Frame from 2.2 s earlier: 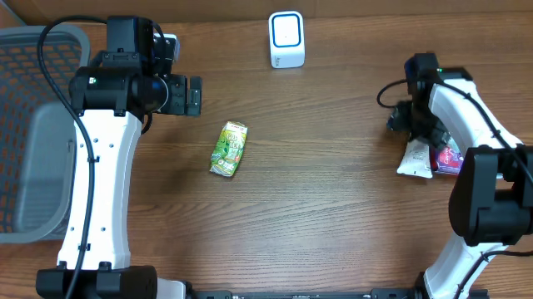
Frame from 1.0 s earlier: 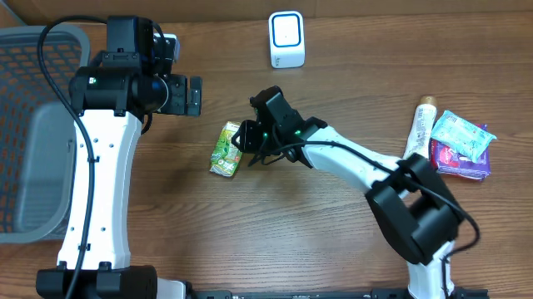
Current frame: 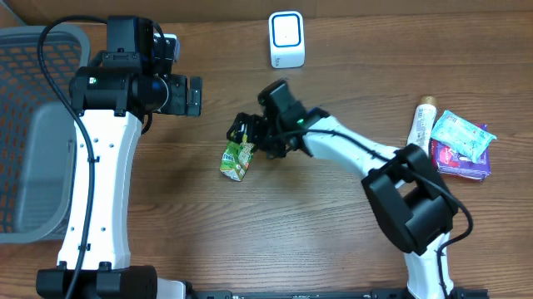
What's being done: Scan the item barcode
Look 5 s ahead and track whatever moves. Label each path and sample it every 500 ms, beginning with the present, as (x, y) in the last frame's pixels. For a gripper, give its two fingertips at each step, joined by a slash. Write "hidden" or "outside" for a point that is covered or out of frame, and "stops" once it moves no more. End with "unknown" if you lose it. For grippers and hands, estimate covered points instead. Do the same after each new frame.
green snack packet: (239, 152) (236, 151) (233, 149) (232, 150) (233, 151) (244, 144) (280, 93) (314, 58) (337, 58) (323, 78) (301, 106)
robot's right gripper: (227, 137)/(259, 148) (233, 148)/(246, 153) (220, 143)/(245, 149) (228, 146)/(238, 147) (230, 148)/(234, 148) (238, 144)/(239, 144) (271, 92)/(272, 92) (312, 50)/(314, 50) (342, 51)/(343, 53) (328, 75)/(330, 76) (305, 112)/(310, 118)

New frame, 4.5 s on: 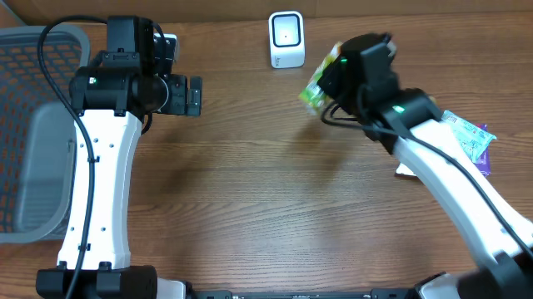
green snack packet: (323, 78) (301, 106) (292, 118) (291, 118) (291, 114) (292, 79) (294, 44) (290, 31) (286, 23) (282, 16) (277, 11)
robot's right gripper: (328, 75)/(330, 76) (305, 112)/(310, 118) (300, 100)/(329, 111) (268, 116)/(299, 135) (280, 121)/(299, 133) (292, 123)/(293, 124) (296, 58)/(296, 58) (293, 27)/(294, 27) (290, 22)/(291, 21) (296, 17)/(296, 16) (293, 18)/(294, 16)

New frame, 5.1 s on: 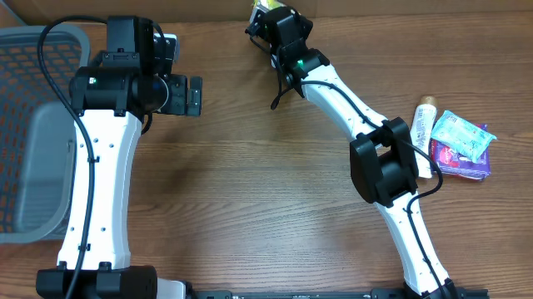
green snack packet: (277, 11) (269, 20) (342, 78) (406, 127) (409, 124) stops
robot's right gripper: (292, 21)/(293, 20) (286, 45)/(287, 44) (375, 85)/(376, 85) (404, 128)/(412, 131) (413, 120)/(450, 137) (455, 125)/(508, 148) (482, 142)/outside (424, 140)/(470, 143) (402, 163)/(441, 165) stops

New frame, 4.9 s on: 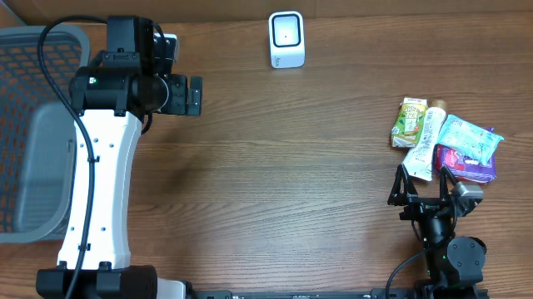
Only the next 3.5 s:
robot's left gripper: (149, 94)/(197, 96) (137, 72)/(188, 76) (140, 121)/(193, 133) (160, 162)/(206, 174) (164, 169)/(208, 182) stops

